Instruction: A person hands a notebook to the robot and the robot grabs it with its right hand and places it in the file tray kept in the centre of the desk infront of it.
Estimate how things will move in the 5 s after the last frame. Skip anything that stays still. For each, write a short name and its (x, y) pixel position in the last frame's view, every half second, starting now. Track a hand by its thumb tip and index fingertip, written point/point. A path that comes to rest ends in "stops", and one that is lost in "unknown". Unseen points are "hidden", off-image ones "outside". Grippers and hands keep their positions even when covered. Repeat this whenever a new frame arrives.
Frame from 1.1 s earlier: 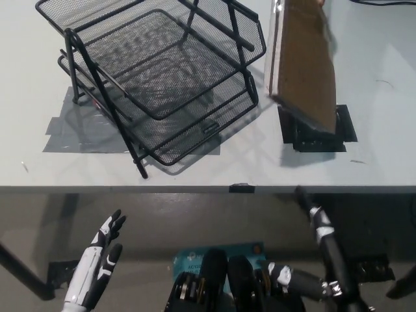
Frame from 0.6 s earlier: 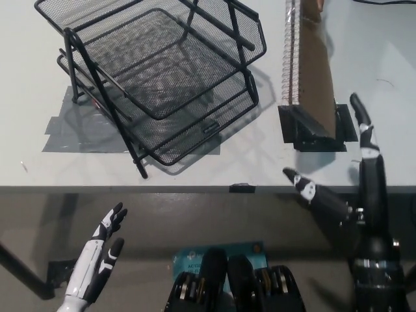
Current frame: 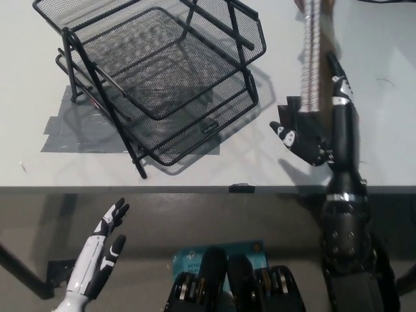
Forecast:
brown spiral notebook: (318, 58) (304, 53) (327, 42) (370, 31) hidden hidden (250, 38) (207, 57) (201, 54) (201, 39) (207, 32)
left robot hand: (122, 236)/(122, 200) (122, 234)/(123, 196) (122, 234)/(124, 196) (122, 234)/(123, 196) (122, 236)/(123, 197) (122, 237)/(124, 199) (121, 254)/(124, 216) (124, 259)/(127, 218) (125, 259)/(128, 220) (125, 261)/(129, 222) (125, 262)/(128, 223)
right robot hand: (272, 123)/(330, 54) (265, 108)/(321, 40) (305, 79)/(352, 50) (352, 50)/(395, 48) (372, 26)/(412, 25) (380, 0)/(413, 0) (312, 68)/(298, 51) (252, 78)/(242, 73) (242, 75)/(231, 71) (240, 62)/(229, 51) (246, 57)/(237, 43)
human hand: (332, 5)/(300, 8) (313, 11)/(290, 13) (316, 6)/(301, 28) outside outside outside outside outside outside outside outside

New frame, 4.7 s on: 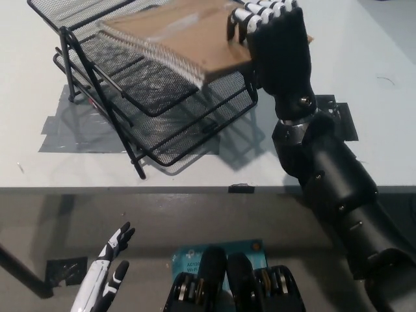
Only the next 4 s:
brown spiral notebook: (203, 30) (211, 34) (200, 43) (180, 29) (179, 26) (176, 27) (163, 33) (163, 37) (173, 43)
left robot hand: (125, 262)/(129, 223) (125, 262)/(128, 224) (125, 261)/(129, 222) (127, 259)/(130, 218) (129, 257)/(132, 216) (131, 255)/(134, 214) (133, 253)/(135, 213) stops
right robot hand: (242, 55)/(230, 40) (250, 58)/(241, 45) (240, 66)/(232, 57) (218, 52)/(209, 39) (214, 51)/(206, 39) (209, 52)/(202, 41) (192, 59)/(181, 31) (206, 64)/(204, 11) (238, 68)/(241, 1)

